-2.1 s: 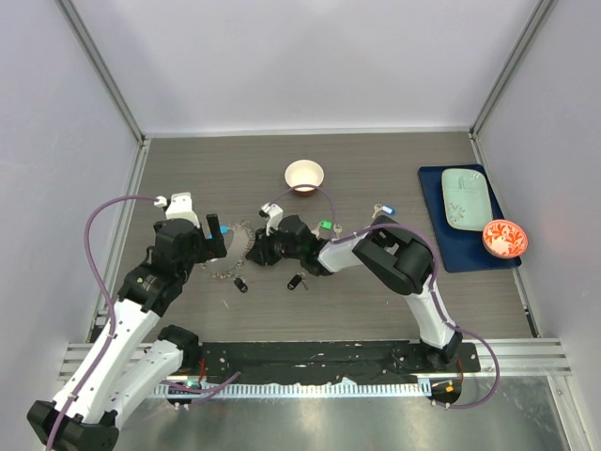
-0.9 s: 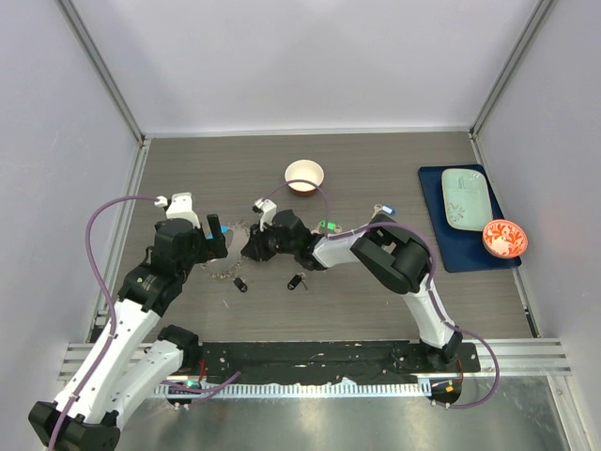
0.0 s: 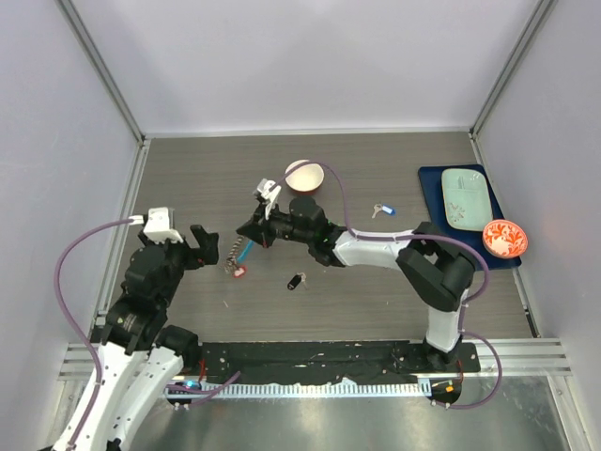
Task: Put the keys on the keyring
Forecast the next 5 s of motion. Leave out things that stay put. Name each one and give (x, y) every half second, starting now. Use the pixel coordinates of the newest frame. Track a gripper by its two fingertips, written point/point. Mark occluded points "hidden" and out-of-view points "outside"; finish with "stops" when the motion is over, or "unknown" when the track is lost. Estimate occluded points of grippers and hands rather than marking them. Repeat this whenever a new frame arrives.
large metal keyring with blue handle and attached keys: (241, 249) (255, 241) (272, 256) (276, 259) (281, 253) (280, 255) (278, 258) (276, 261) (274, 268) (272, 271) (255, 263)
robot's left gripper: (183, 235)/(216, 232) (206, 226)/(234, 239) (254, 234)/(262, 245) (265, 238)/(269, 247) (275, 246)/(278, 254) (277, 244)/(280, 253) (271, 238)/(276, 249) (276, 244)/(278, 251) (275, 249)/(276, 252) (274, 250)/(274, 250) (248, 238)/(248, 238)
robot's right gripper: (238, 230)/(238, 230) (255, 226)/(255, 226) (271, 244)/(271, 244) (277, 247)/(277, 246) (279, 245)/(279, 244) (279, 243)/(279, 242) (277, 247)/(277, 246) (278, 247)/(278, 247) (278, 247)/(278, 247) (278, 247)/(278, 247) (276, 249)/(278, 239)

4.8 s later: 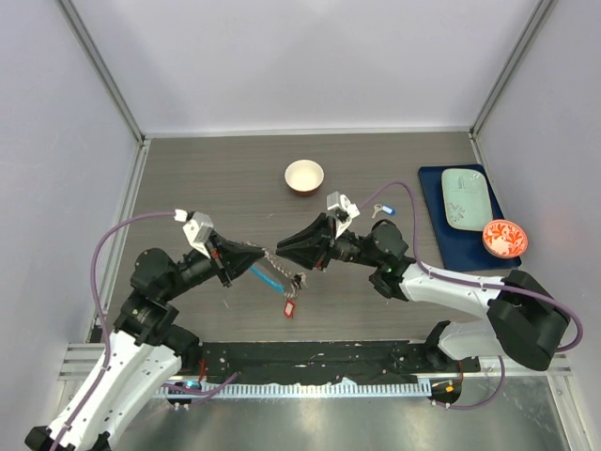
large metal keyring with blue handle and attached keys: (267, 270) (241, 259) (227, 268) (224, 270) (228, 268) (233, 266) stops
robot's left gripper: (263, 249)/(263, 249) (240, 243)/(240, 243) (227, 253)/(228, 253) (231, 246)/(231, 246) (244, 244)/(244, 244) (245, 243)/(248, 244) (240, 225)/(249, 227) (239, 247)/(247, 246) stops

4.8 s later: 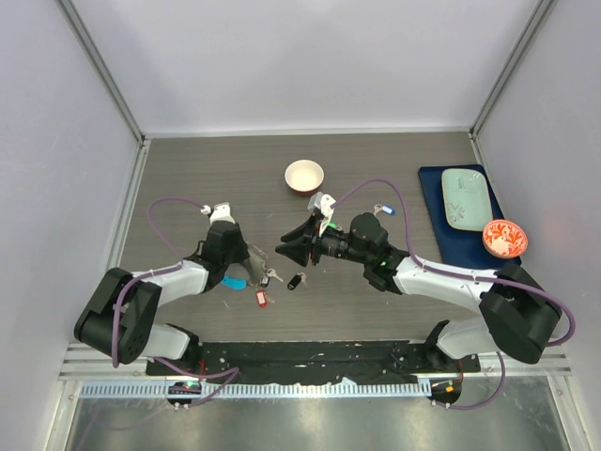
large metal keyring with blue handle and attached keys: (236, 266) (236, 266) (236, 266) (236, 266) (235, 266) (234, 265) (239, 257) (244, 252) (250, 261) (255, 269) (256, 275)
robot's left gripper: (239, 245)/(244, 244) (242, 243)/(247, 242) (243, 243)/(247, 242) (241, 244)/(244, 243) (243, 244)/(243, 244) (236, 233)/(237, 233) (232, 215)/(232, 215) (239, 246)/(239, 246) (242, 258)/(242, 258) (252, 266)/(252, 266) (254, 268)/(254, 268)
robot's right gripper: (276, 248)/(281, 238) (276, 248)/(281, 238) (276, 249)/(281, 238) (276, 249)/(281, 239) (276, 249)/(281, 239) (276, 249)/(288, 232) (300, 243)/(322, 230) (309, 263)/(329, 252) (293, 275)/(305, 259) (272, 267)/(274, 251) (263, 272)/(263, 263)

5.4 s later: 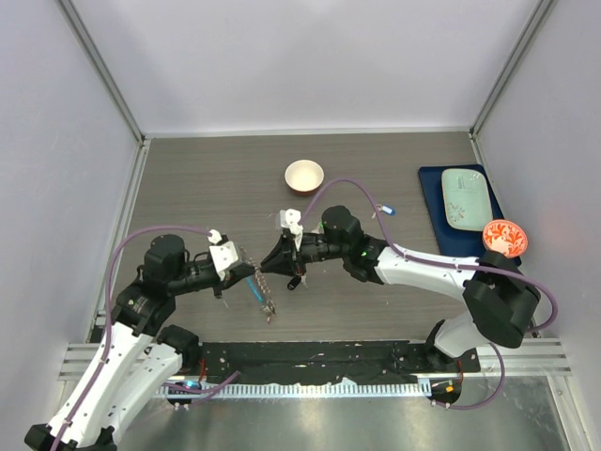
large metal keyring with blue handle and attached keys: (254, 278) (257, 281) (257, 275) (254, 275) (250, 277) (249, 276) (254, 276) (260, 261) (266, 241) (271, 227) (273, 221)
robot's left gripper: (255, 269)/(255, 270) (255, 269)/(255, 269) (255, 268)/(255, 268) (254, 268)/(255, 268) (254, 267)/(254, 267) (246, 258)/(250, 264) (237, 252)/(250, 272) (247, 257)/(255, 277) (255, 224)/(263, 244) (265, 212)/(269, 230) (266, 212)/(269, 227)
robot's right gripper: (261, 269)/(261, 264) (261, 266)/(261, 260) (261, 275)/(260, 267) (255, 273)/(254, 267) (252, 272)/(252, 271) (252, 272)/(252, 271) (254, 273)/(254, 273) (262, 264)/(262, 264) (276, 222)/(276, 222) (275, 214)/(275, 214) (275, 218)/(275, 217)

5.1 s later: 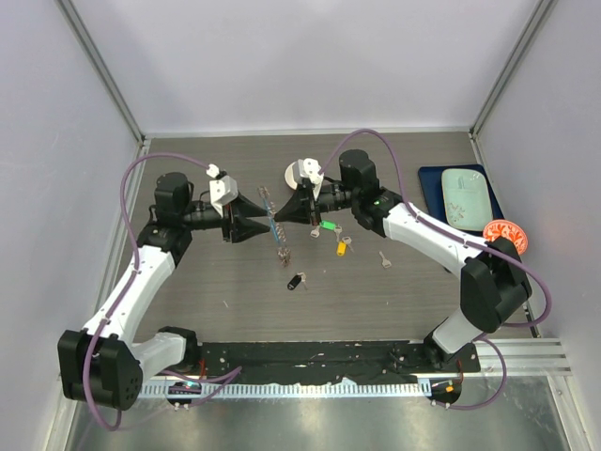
large metal keyring with blue handle and attached keys: (273, 221) (271, 225) (269, 230) (268, 230) (267, 234) (262, 238) (264, 236) (265, 236) stops
robot's left gripper: (267, 214)/(269, 227) (267, 217)/(269, 226) (267, 220)/(268, 223) (268, 221)/(268, 225) (266, 225)/(266, 225) (259, 227)/(259, 228) stops
robot's right gripper: (275, 218)/(275, 218) (274, 221)/(274, 221) (273, 223)/(273, 222) (272, 223)/(272, 223) (271, 225)/(271, 220) (276, 208)/(278, 194) (267, 219)/(268, 202) (267, 224)/(266, 206) (267, 224)/(267, 207) (270, 199)/(276, 186) (271, 204)/(272, 197)

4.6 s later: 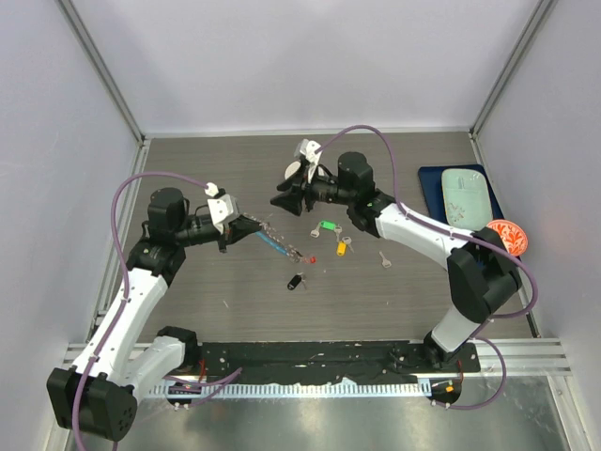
large metal keyring with blue handle and attached keys: (269, 238) (269, 237) (266, 234) (264, 231) (261, 231) (257, 232) (261, 237) (268, 241) (269, 240) (265, 238) (262, 240)
robot's right gripper: (271, 201)/(277, 188) (270, 205)/(271, 199) (264, 223)/(263, 220) (263, 226)/(263, 225) (264, 226)/(263, 225) (267, 234)/(264, 224) (272, 223)/(271, 215) (273, 222)/(271, 215) (273, 220)/(272, 216) (268, 225)/(267, 222) (268, 230)/(267, 226)

